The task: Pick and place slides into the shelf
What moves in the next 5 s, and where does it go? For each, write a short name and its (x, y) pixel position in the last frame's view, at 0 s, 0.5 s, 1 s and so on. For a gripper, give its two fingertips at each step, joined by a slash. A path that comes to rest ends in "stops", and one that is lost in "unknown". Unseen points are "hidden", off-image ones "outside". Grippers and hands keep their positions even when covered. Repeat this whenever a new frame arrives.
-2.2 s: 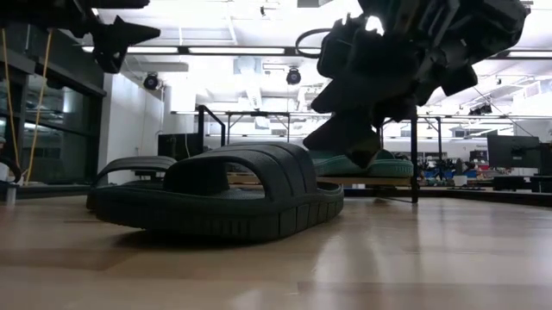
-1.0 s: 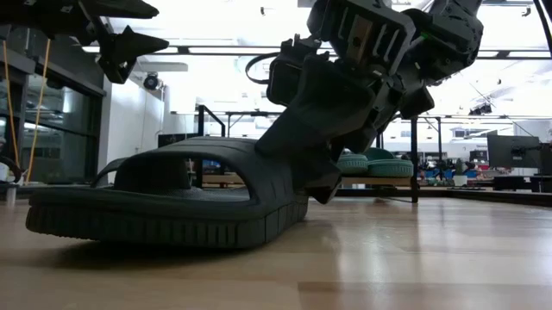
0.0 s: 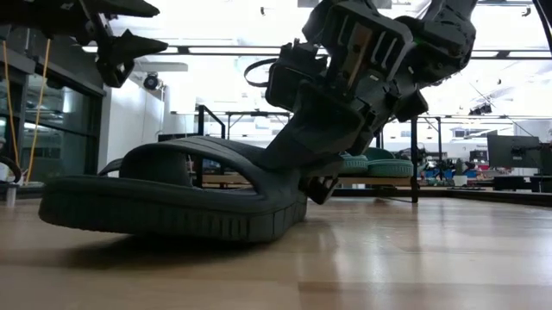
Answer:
black slide sandal: (177, 192) (211, 132) (242, 92) (247, 87) (248, 84) (247, 80) (242, 65) (238, 56) stops
robot's left gripper: (169, 49)/(164, 23) (164, 63)/(161, 37) (172, 65)/(170, 39) (177, 78)/(178, 53) (186, 88)/(188, 62) (191, 91)/(194, 65) (190, 94)/(193, 70) (192, 89)/(196, 63) (199, 88)/(201, 61) (202, 83)/(204, 61) (204, 76)/(204, 72)
robot's right gripper: (260, 180)/(260, 180) (265, 125)/(265, 125) (271, 81)/(271, 81) (268, 76)/(268, 76) (266, 72)/(266, 72) (266, 71)/(266, 71) (260, 49)/(260, 49) (258, 44)/(258, 44) stops

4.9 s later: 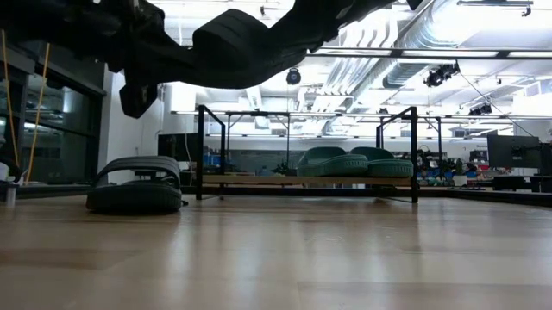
black slide sandal: (237, 53) (237, 54) (238, 50) (244, 50) (268, 69) (269, 86) (279, 111) (281, 132) (279, 141) (284, 147) (285, 149)
robot's left gripper: (204, 77)/(204, 72) (204, 77)/(205, 72) (205, 77)/(206, 72) (210, 70)/(211, 64) (241, 92)/(243, 85) (247, 106)/(248, 100) (269, 113)/(271, 107) (266, 144)/(268, 139) (260, 146)/(262, 141) (268, 152)/(271, 146) (269, 158)/(272, 152)
robot's right gripper: (258, 45)/(258, 45) (258, 46)/(258, 48) (275, 43)/(278, 44) (299, 18)/(301, 20) (311, 6)/(313, 6) outside outside outside stops

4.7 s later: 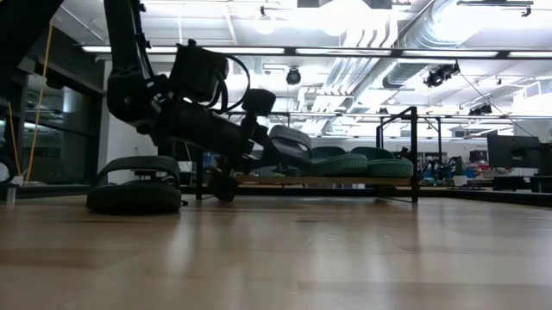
black slide sandal: (285, 149) (285, 150) (285, 158) stops
robot's left gripper: (270, 155)/(273, 149) (269, 158)/(272, 153) (269, 161)/(274, 152) (269, 170)/(285, 145) (274, 173)/(292, 145) (290, 150)/(306, 120) (279, 96)/(285, 60) (238, 76)/(239, 43) (221, 28)/outside stops
robot's right gripper: outside outside outside outside outside outside (319, 12)/(322, 13) (306, 47)/(310, 48) (276, 80)/(279, 80) (264, 96)/(268, 96) (251, 116)/(254, 116)

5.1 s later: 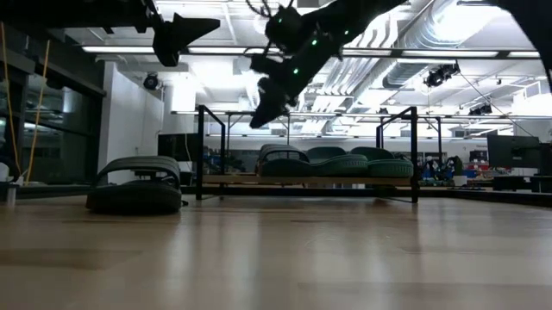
black slide sandal: (285, 161) (288, 161) (298, 162) stops
green slide sandal: (332, 163) (332, 163) (340, 163) stops
robot's left gripper: (218, 27)/outside (218, 26)/outside (218, 26)/outside (218, 26)/outside (218, 27)/outside (198, 27)/outside (193, 31)/outside (191, 36)/outside stops
robot's right gripper: (250, 126)/(253, 126) (259, 152)/(263, 150) (274, 154)/(278, 151) (266, 148)/(270, 145) (256, 128)/(261, 126) (236, 109)/(240, 110) (213, 79)/(212, 85) (181, 118)/(182, 120) (184, 143)/(186, 136) (180, 143)/(182, 136) (165, 162)/(168, 152)

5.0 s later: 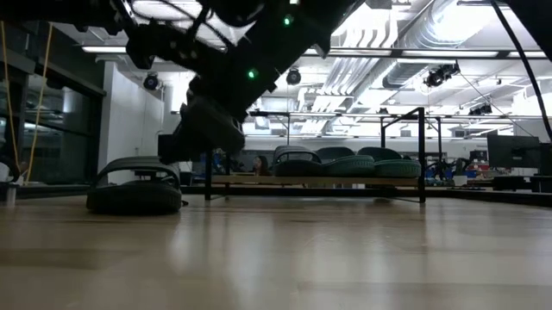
black slide sandal: (135, 187) (134, 187) (133, 187) (134, 187) (145, 186) (150, 186) (151, 186) (151, 186) (153, 185) (161, 179) (169, 162)
robot's left gripper: (192, 37)/(182, 1) (192, 38)/(183, 3) (192, 38)/(183, 3) (192, 39)/(184, 5) (192, 40)/(184, 6) (192, 40)/(184, 6) (192, 40)/(184, 6) (192, 40)/(184, 6) (192, 42)/(186, 9) (184, 36)/(179, 5) (162, 33)/(155, 2)
robot's right gripper: (165, 162)/(168, 152) (160, 154)/(164, 143) (161, 162)/(164, 148) (158, 181)/(163, 164) (161, 187)/(166, 169) (171, 183)/(177, 165) (171, 181)/(177, 167) (171, 177)/(172, 175) (176, 176)/(176, 176) (184, 162)/(184, 162) (189, 137)/(189, 137)

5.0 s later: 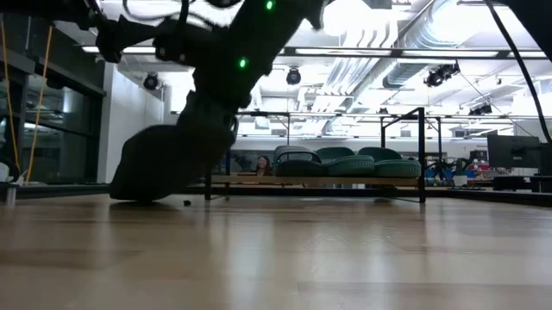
black slide sandal: (169, 162) (181, 119) (208, 92) (228, 61) (251, 60) (252, 87) (252, 115) (252, 137) (248, 151) (247, 160) (247, 163)
robot's right gripper: (189, 137)/(189, 137) (202, 93)/(202, 93) (227, 63)/(227, 63) (247, 35)/(247, 35) (265, 36)/(265, 36) (275, 66)/(275, 66) (269, 91)/(269, 91) (260, 115)/(260, 115) (256, 124)/(256, 124) (257, 152)/(257, 152) (256, 154)/(256, 152)

